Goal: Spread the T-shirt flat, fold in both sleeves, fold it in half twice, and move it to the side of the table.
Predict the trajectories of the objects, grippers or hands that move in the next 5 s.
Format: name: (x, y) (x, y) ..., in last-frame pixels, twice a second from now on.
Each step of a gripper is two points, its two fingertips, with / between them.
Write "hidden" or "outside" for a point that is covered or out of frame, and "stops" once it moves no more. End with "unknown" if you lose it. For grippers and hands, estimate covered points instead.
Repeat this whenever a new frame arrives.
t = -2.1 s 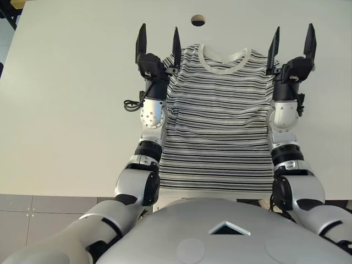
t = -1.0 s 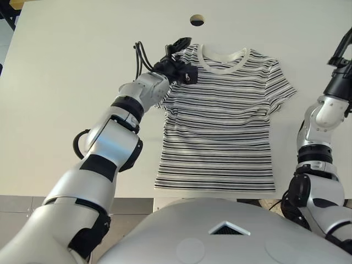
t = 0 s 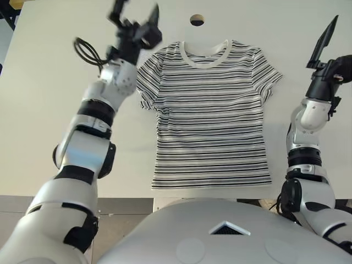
left gripper: (124, 0)/(157, 4) (129, 22)/(151, 31) (134, 44)/(144, 58) (139, 67)/(137, 86) (141, 72)/(140, 80) (151, 68)/(151, 71) (168, 58)/(169, 62) (177, 55)/(179, 63) (163, 32)/(172, 44) (136, 0)/(156, 14) (137, 2)/(155, 18)
right gripper: (338, 15)/(351, 25) (327, 19)/(348, 25) (316, 23)/(345, 25) (305, 27)/(342, 25) (306, 27)/(343, 25) (305, 30)/(342, 27) (301, 34)/(336, 28) (316, 33)/(348, 17) (303, 49)/(322, 28) (274, 78)/(274, 56) (271, 78)/(269, 66)

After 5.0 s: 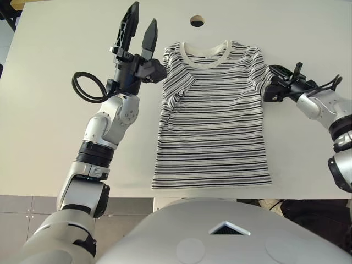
black-and-white striped T-shirt: (213, 114) (213, 114) (214, 113) (213, 115) (211, 117) (211, 118) (211, 118) (211, 118) (211, 115) (211, 99) (211, 80)
left gripper: (137, 2)/(155, 18) (137, 4)/(155, 20) (135, 8)/(153, 24) (136, 14)/(153, 29) (140, 41)/(153, 56) (145, 98)/(150, 112) (155, 151)/(153, 166) (161, 168)/(159, 176) (165, 164)/(164, 166) (167, 113)/(167, 116) (159, 59)/(161, 62)
right gripper: (271, 78)/(269, 66) (270, 68)/(271, 65) (276, 55)/(276, 51) (257, 60)/(257, 56) (247, 84)/(249, 77) (273, 115)/(280, 101) (268, 161)/(265, 146) (262, 174)/(258, 166) (257, 169)/(256, 167) (257, 133)/(258, 130) (261, 46)/(264, 42)

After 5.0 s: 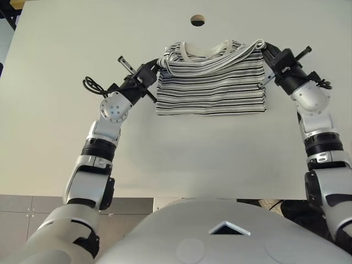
black-and-white striped T-shirt: (211, 80) (210, 79) (207, 97) (203, 119) (195, 133) (186, 132) (191, 117) (199, 99) stops
left gripper: (159, 59)/(161, 62) (156, 50)/(164, 58) (127, 48)/(144, 53) (91, 47)/(119, 49) (73, 42)/(107, 43) (82, 36)/(118, 38) (91, 35)/(126, 39) (104, 48)/(134, 57) (136, 85)/(150, 100) (167, 121)/(167, 143) (174, 132)/(171, 149)
right gripper: (261, 46)/(264, 42) (253, 51)/(264, 39) (234, 94)/(240, 78) (212, 146)/(210, 129) (191, 167)/(185, 145) (182, 127)/(180, 101) (197, 77)/(202, 53) (215, 69)/(222, 47) (222, 100)/(224, 78) (229, 130)/(226, 110) (230, 137)/(225, 121)

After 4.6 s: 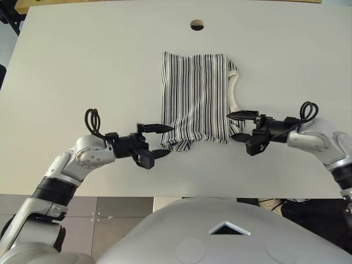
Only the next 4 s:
black-and-white striped T-shirt: (199, 100) (200, 101) (200, 101) (201, 100) (203, 98) (205, 95) (208, 94) (206, 89) (304, 67)
left gripper: (174, 129)/(171, 151) (174, 133)/(171, 148) (175, 137)/(171, 146) (175, 129)/(172, 134) (172, 104)/(173, 109) (170, 79)/(174, 85) (162, 47)/(178, 65) (78, 23)/(114, 27) (80, 30)/(115, 28)
right gripper: (230, 136)/(226, 116) (229, 137)/(225, 123) (228, 138)/(224, 129) (228, 129)/(226, 123) (229, 106)/(230, 99) (229, 83)/(234, 75) (230, 59)/(247, 38) (195, 90)/(205, 71) (304, 58)/(313, 51)

